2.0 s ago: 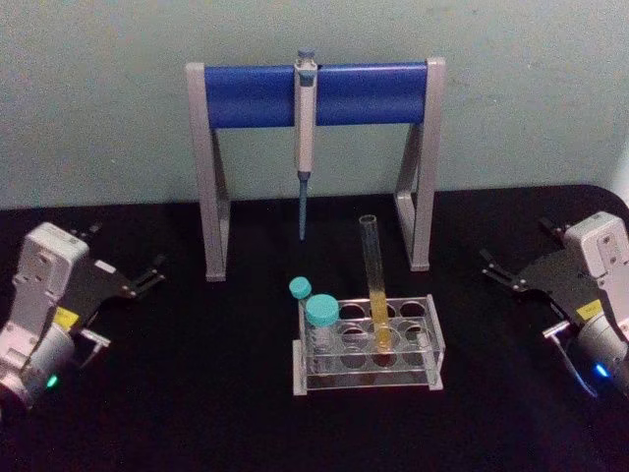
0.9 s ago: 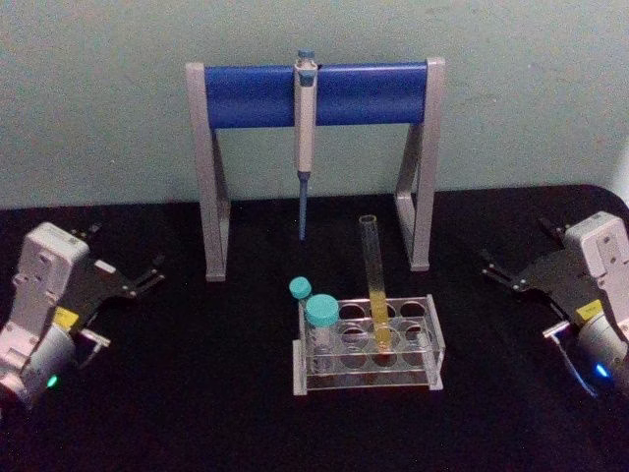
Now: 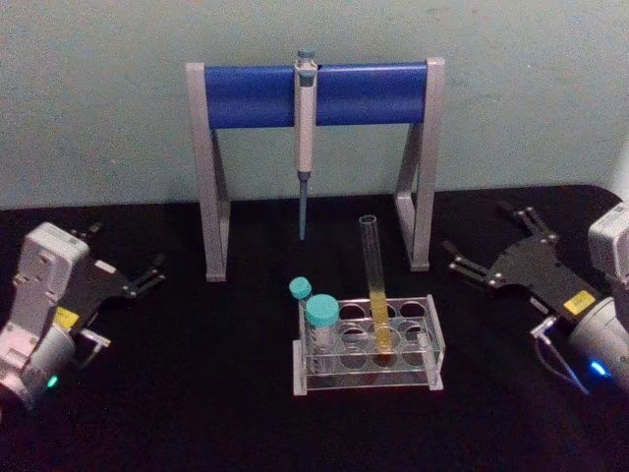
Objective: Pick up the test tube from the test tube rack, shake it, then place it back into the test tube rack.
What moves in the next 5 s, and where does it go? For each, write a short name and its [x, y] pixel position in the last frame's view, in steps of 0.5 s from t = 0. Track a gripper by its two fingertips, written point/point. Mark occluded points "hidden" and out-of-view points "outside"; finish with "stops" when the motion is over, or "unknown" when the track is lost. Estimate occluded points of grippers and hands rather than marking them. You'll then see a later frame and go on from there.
glass test tube with yellow liquid: [375, 285] [375, 285] [375, 285] [375, 285] [375, 285] [375, 285] [376, 284] [378, 280] [381, 268] [384, 256] [400, 227]
robot's right gripper: [445, 244]/[497, 204] [393, 258]/[438, 214] [360, 258]/[403, 216] [350, 264]/[392, 224] [351, 265]/[391, 226] [352, 263]/[389, 227] [360, 253]/[380, 234] [367, 249]/[377, 240] [367, 249]/[377, 240] [370, 235]/[380, 225] [403, 187]/[414, 178]

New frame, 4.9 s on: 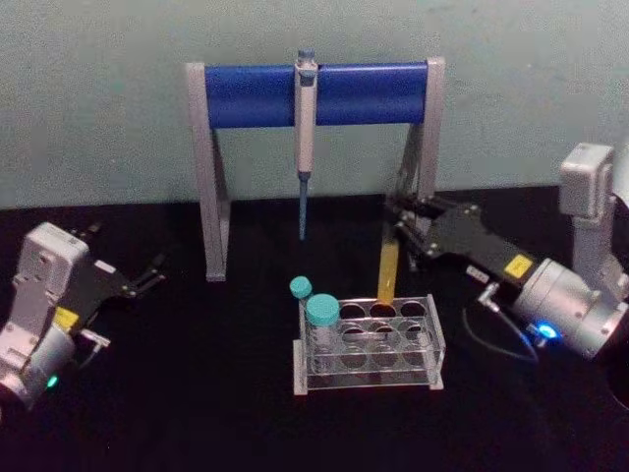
glass test tube with yellow liquid: [391, 237] [428, 198] [423, 202] [385, 231] [431, 244] [443, 214] [401, 207] [391, 229] [424, 233] [404, 221] [385, 218]
robot's right gripper: [392, 200]/[403, 191] [438, 164]/[450, 156] [422, 168]/[434, 159] [385, 199]/[395, 188] [427, 212]/[438, 201] [438, 183]/[450, 173] [396, 175]/[407, 165] [387, 199]/[396, 188] [429, 199]/[440, 188] [419, 173]/[431, 163] [385, 186]/[394, 176]

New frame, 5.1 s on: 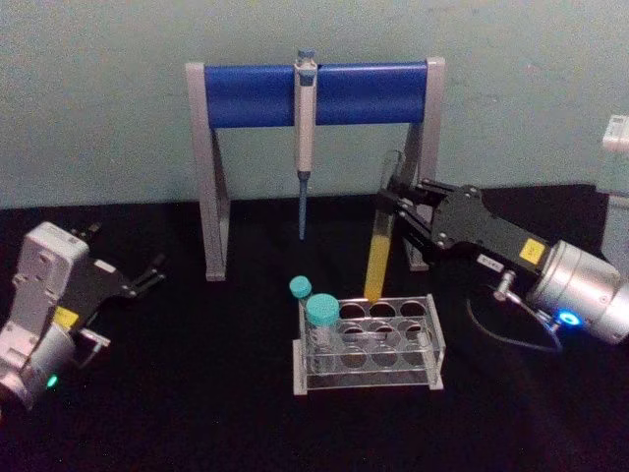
glass test tube with yellow liquid: [383, 225] [418, 231] [423, 217] [396, 210] [404, 225] [403, 228] [395, 241] [389, 254] [384, 267] [379, 277] [375, 284]
robot's right gripper: [385, 191]/[394, 180] [426, 200]/[435, 189] [427, 172]/[439, 161] [396, 174]/[406, 164] [402, 197]/[410, 186] [404, 195]/[413, 184] [393, 210]/[402, 199] [387, 223]/[396, 212] [380, 237]/[389, 226] [374, 246]/[382, 236] [368, 254]/[376, 244]

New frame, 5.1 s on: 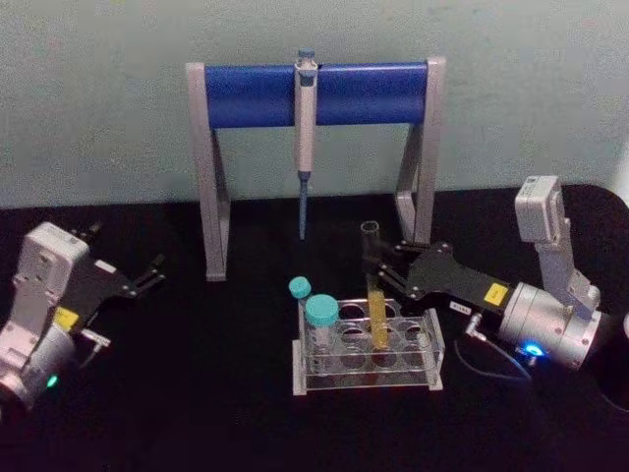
robot's right gripper: [368, 255]/[376, 245] [367, 259]/[375, 249] [367, 259]/[375, 249] [364, 262]/[376, 246] [355, 271]/[382, 237] [355, 273]/[389, 229] [418, 233]/[466, 195] [451, 261]/[502, 235] stops

